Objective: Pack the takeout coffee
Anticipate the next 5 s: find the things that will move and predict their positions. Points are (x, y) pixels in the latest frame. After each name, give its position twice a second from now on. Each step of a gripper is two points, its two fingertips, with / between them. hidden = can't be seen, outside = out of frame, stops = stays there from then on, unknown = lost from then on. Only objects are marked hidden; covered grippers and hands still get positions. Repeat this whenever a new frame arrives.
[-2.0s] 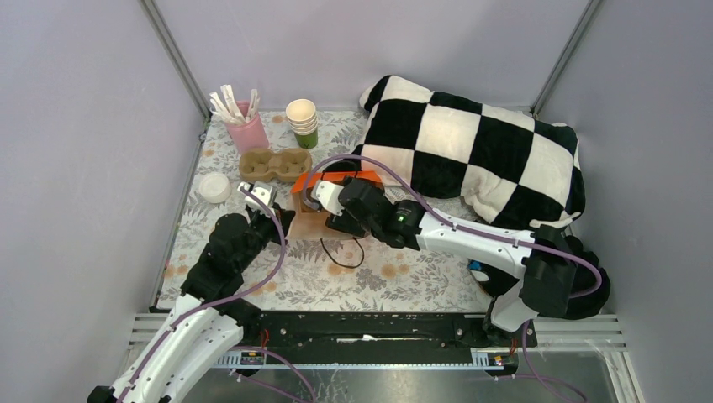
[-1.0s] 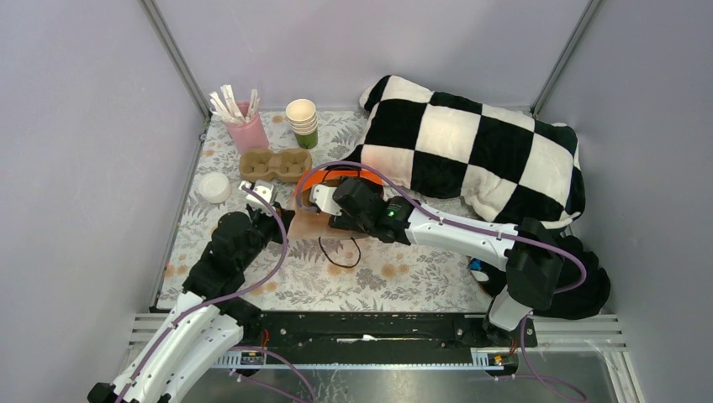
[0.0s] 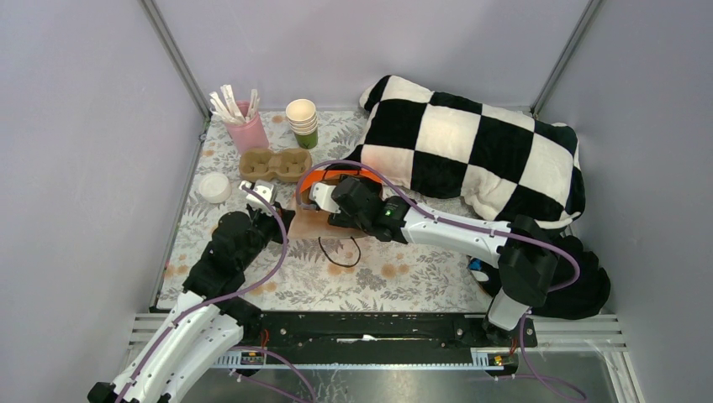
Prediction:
cardboard cup carrier: (333, 198) (333, 197) (333, 197) (334, 199) (337, 203) (338, 207) stops
robot's left gripper: (294, 211)/(294, 211) (294, 211)/(294, 211) (295, 211)/(295, 211) (296, 208)/(296, 208) (296, 205)/(296, 205) (293, 206)/(293, 206) (292, 203)/(292, 203) (294, 198)/(294, 198) stops
robot's right gripper: (357, 209)/(365, 184) (355, 208)/(363, 183) (354, 208)/(363, 180) (355, 212)/(365, 182) (359, 219)/(369, 188) (357, 223)/(368, 191) (357, 226)/(369, 194) (360, 231)/(373, 199) (358, 229)/(371, 198) (357, 229)/(372, 198) (352, 236)/(367, 204)

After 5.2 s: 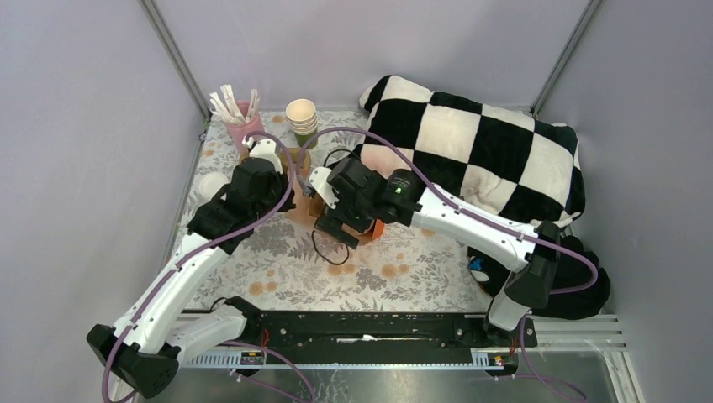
orange paper bag: (336, 203) (327, 199) (320, 202) (317, 206) stops
white wrapped straw: (234, 111) (234, 111) (234, 111) hidden hidden hidden hidden hidden (234, 115) (253, 152) (280, 192)
robot's left gripper: (293, 191)/(293, 191) (284, 191)/(284, 191) (283, 200)/(283, 200) (264, 197)/(280, 186) (225, 105)/(258, 90) (232, 105)/(253, 98) (231, 116)/(239, 114) (227, 96)/(227, 96) (210, 84)/(210, 84) (229, 166)/(229, 166) (256, 176)/(256, 176)
robot's right gripper: (342, 237)/(357, 204) (345, 217)/(366, 182) (368, 179)/(403, 155) (379, 186)/(414, 161) (389, 192)/(423, 165) (396, 199)/(429, 171) (392, 199)/(423, 170) (387, 202)/(416, 171) (378, 202)/(407, 171) (370, 194)/(401, 165) (372, 195)/(403, 166)

